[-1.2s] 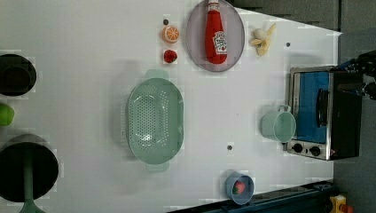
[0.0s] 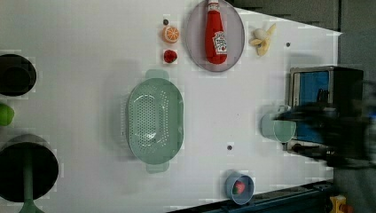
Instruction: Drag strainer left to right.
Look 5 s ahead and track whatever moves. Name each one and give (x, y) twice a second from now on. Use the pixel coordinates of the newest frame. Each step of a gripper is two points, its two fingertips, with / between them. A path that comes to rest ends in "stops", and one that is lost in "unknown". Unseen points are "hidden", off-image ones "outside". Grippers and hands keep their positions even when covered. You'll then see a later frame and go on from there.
green oval strainer: (154, 121) (154, 121) (154, 121) (155, 121) (156, 120) (156, 120) (165, 118) (182, 115) (198, 113) (215, 110) (228, 112)
black robot gripper: (273, 119)/(289, 149) (188, 128)/(204, 160) (154, 121)/(165, 153) (154, 104)/(160, 133) (163, 96)/(166, 124) (162, 98)/(165, 126) (171, 103)/(173, 131) (188, 101)/(190, 127) (204, 98)/(206, 123) (220, 95)/(222, 119) (231, 96)/(234, 120)

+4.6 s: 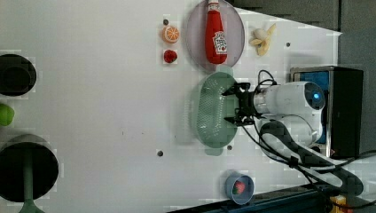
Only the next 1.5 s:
green oval strainer: (217, 110) (229, 112) (241, 115) (249, 116)
black robot gripper: (222, 94)/(224, 119) (232, 96)/(235, 120) (243, 98)/(246, 121) (251, 100)/(253, 122)

